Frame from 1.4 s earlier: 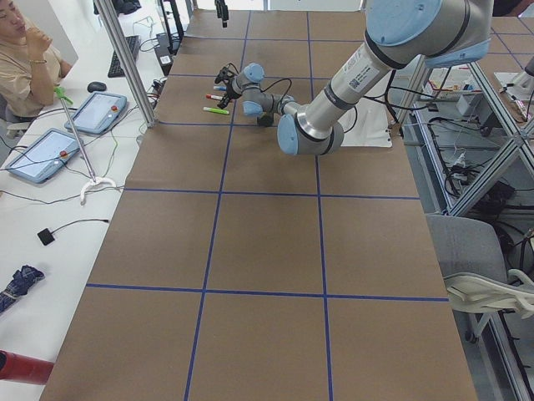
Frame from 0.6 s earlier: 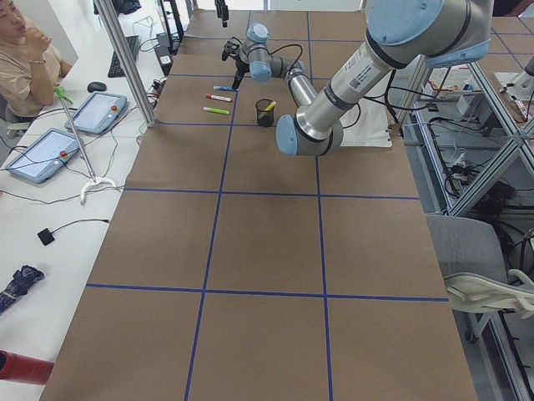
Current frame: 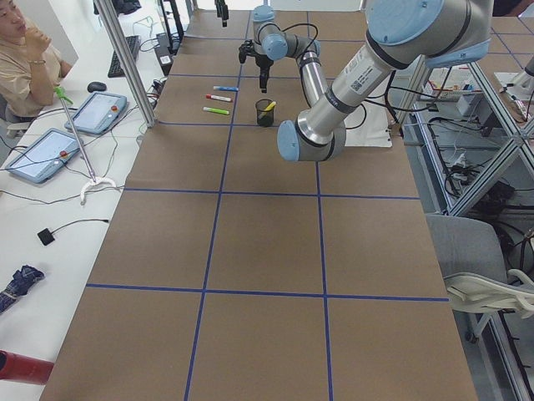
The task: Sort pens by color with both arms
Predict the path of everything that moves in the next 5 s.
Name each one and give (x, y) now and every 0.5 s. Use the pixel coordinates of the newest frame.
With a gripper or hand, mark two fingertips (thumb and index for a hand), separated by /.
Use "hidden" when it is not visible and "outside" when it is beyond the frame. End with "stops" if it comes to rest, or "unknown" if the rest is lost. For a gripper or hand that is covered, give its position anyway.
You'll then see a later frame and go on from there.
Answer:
yellow highlighter pen: (266, 110) (266, 110) (266, 110) (266, 110) (266, 110) (266, 110) (266, 111) (266, 111) (265, 107) (262, 94) (255, 84)
hand on the left: (28, 31)/(35, 29) (28, 31)/(35, 29) (28, 31)/(35, 29) (28, 31)/(35, 29) (28, 31)/(35, 29) (28, 31)/(35, 29) (27, 31)/(34, 29) (27, 30)/(33, 28) (25, 30)/(30, 26) (20, 30)/(22, 20) (16, 29)/(17, 17)
robot's left gripper: (263, 93)/(266, 79) (269, 103)/(270, 91) (267, 105)/(268, 96) (268, 105)/(269, 99) (270, 107)/(270, 101) (272, 107)/(273, 101) (274, 107)/(274, 103) (274, 107)/(275, 104) (276, 104)/(276, 101) (274, 91)/(274, 89) (268, 75)/(268, 72)

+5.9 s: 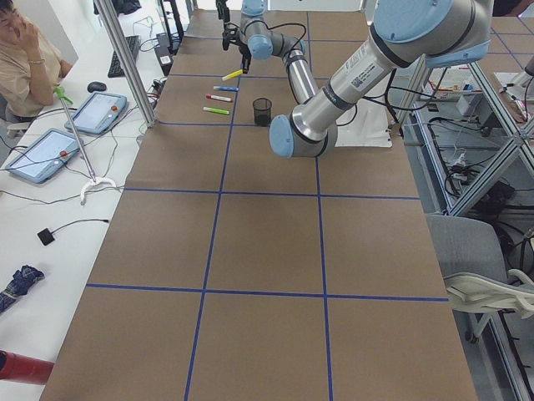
yellow highlighter pen: (233, 75) (224, 88) (218, 102) (212, 115) (210, 119) stops
hand on the left: (16, 29)/(16, 17) (16, 31)/(16, 21) (16, 34)/(17, 26) (17, 37)/(17, 30) (18, 38)/(20, 32) (19, 38)/(23, 32) (21, 38)/(26, 33) (22, 38)/(27, 33) (23, 38)/(28, 33) (24, 37)/(28, 29) (24, 36)/(28, 26)
robot's left gripper: (245, 74)/(246, 70) (224, 92)/(225, 89) (212, 113)/(213, 110) (216, 117)/(218, 115) (217, 118)/(222, 105) (215, 119)/(220, 104) (221, 139)/(228, 123) (219, 173)/(231, 156) (216, 223)/(230, 201) (227, 272)/(235, 243) (238, 296)/(241, 264)
robot's right gripper: (227, 29)/(222, 20) (227, 30)/(222, 21) (227, 30)/(222, 21) (227, 30)/(222, 21) (227, 30)/(222, 21) (228, 30)/(223, 21) (233, 23)/(226, 15) (243, 12)/(238, 4) (257, 5)/outside (263, 7)/outside (264, 7)/outside

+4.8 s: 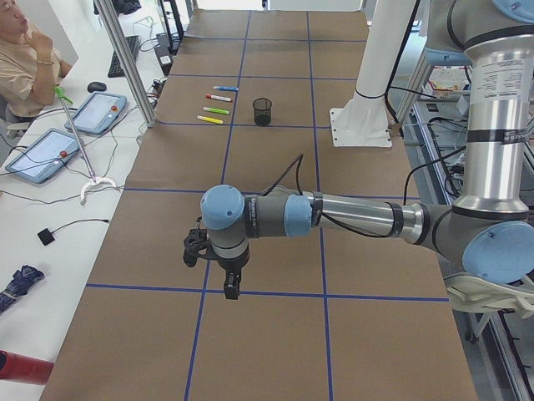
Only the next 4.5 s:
hand on the left: (24, 36)/(28, 27) (25, 35)/(29, 25) (27, 34)/(33, 27) (30, 33)/(37, 29) (34, 36)/(42, 34) (47, 65)/(53, 66) (50, 80)/(54, 84) (40, 82)/(44, 87) (41, 86)/(44, 91) (49, 93)/(52, 97)

